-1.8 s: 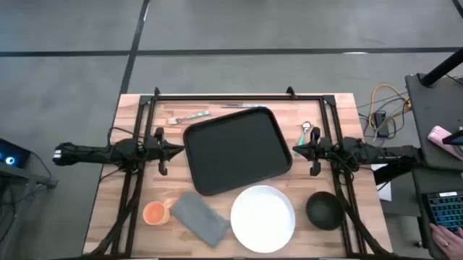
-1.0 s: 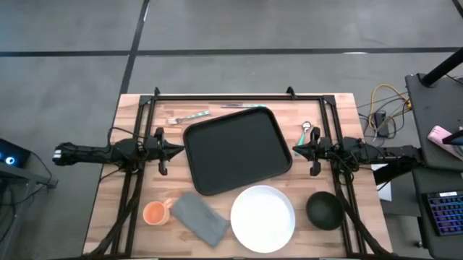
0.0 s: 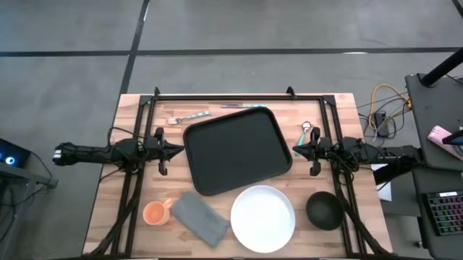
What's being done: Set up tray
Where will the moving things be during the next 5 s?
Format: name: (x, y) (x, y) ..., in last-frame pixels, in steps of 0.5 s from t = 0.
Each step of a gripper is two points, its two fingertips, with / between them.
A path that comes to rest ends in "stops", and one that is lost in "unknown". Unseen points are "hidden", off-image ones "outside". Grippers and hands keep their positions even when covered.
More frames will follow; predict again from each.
robot's left gripper: (184, 148)/(184, 148) (184, 148)/(184, 148) (184, 148)/(184, 148) (184, 148)/(184, 148) (179, 136)/(179, 139) (184, 127)/(184, 134) (190, 138)/(193, 145) (187, 164)/(192, 170) (181, 192)/(187, 200) (169, 211)/(176, 219) (164, 219)/(171, 228)
robot's right gripper: (292, 148)/(292, 148) (292, 148)/(292, 148) (293, 146)/(293, 146) (293, 143)/(293, 143) (294, 139)/(294, 139) stops

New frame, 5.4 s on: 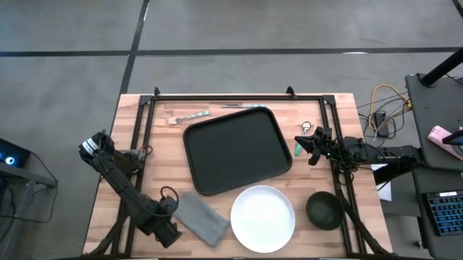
orange mug: hidden hidden hidden hidden hidden hidden (203, 174) (207, 162) (210, 145) (205, 140) (200, 137)
robot's left gripper: (155, 221)/(162, 229) (155, 219)/(162, 227) (157, 221)/(162, 227) (159, 224)/(160, 225) (163, 228)/(163, 228) (184, 215)/(184, 215) (201, 189)/(201, 189) (210, 165)/(210, 165) (211, 148)/(211, 148) (208, 141)/(208, 141) (202, 142)/(202, 142)

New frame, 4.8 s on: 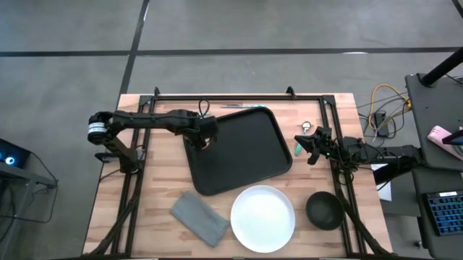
robot's left gripper: (202, 144)/(202, 144) (201, 138)/(201, 138) (201, 141)/(201, 141) (201, 141)/(201, 141) (201, 140)/(202, 142) (203, 131)/(206, 142) (213, 113)/(217, 125) (224, 119)/(224, 134) (224, 129)/(224, 143) (236, 155)/(236, 170) (242, 190)/(238, 205)

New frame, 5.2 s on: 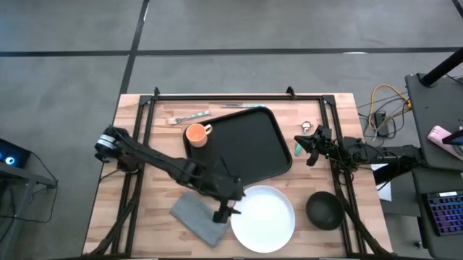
white plate: (263, 219) (263, 219) (263, 219) (263, 219) (263, 219) (264, 218) (269, 216) (269, 216) (270, 216) (270, 216) (271, 206)
robot's left gripper: (244, 196)/(240, 211) (243, 214)/(235, 229) (244, 226)/(233, 238) (242, 227)/(232, 238) (244, 225)/(235, 234) (243, 228)/(239, 232) (245, 232)/(245, 232) (246, 230)/(244, 233) (248, 226)/(240, 234) (248, 223)/(244, 227) (248, 220)/(248, 220)

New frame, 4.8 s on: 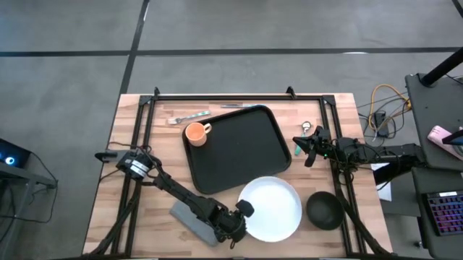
white plate: (270, 209) (273, 201) (270, 190) (262, 174) (252, 156) (243, 142) (239, 141) (235, 141) (235, 143) stops
robot's left gripper: (247, 223)/(247, 224) (254, 221)/(254, 221) (253, 213)/(253, 213) (248, 201)/(248, 201) (243, 183)/(243, 183) (241, 163)/(241, 163) (239, 163)/(239, 163) (236, 165)/(236, 165) (234, 171)/(234, 171) (230, 171)/(230, 171) (231, 168)/(230, 174)

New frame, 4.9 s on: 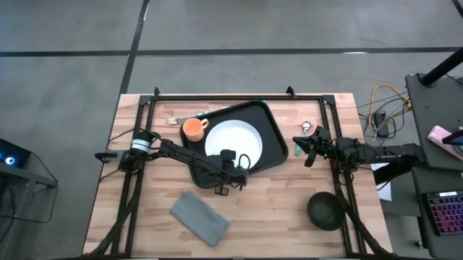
robot's left gripper: (230, 171)/(230, 174) (233, 158)/(233, 171) (226, 135)/(230, 148) (224, 144)/(226, 156) (222, 154)/(224, 167) (220, 156)/(223, 168) (209, 136)/(213, 146) (195, 127)/(196, 131) (184, 133)/(184, 133) (181, 137)/(181, 137) (183, 138)/(183, 139)
robot's right gripper: (293, 138)/(293, 138) (293, 138)/(293, 138) (293, 138)/(293, 138) (293, 139)/(293, 139) (292, 143)/(292, 141) (298, 152)/(296, 142) (305, 148)/(304, 137) (305, 148)/(304, 137) (300, 146)/(299, 135) (288, 158)/(287, 148) (290, 187)/(289, 178)

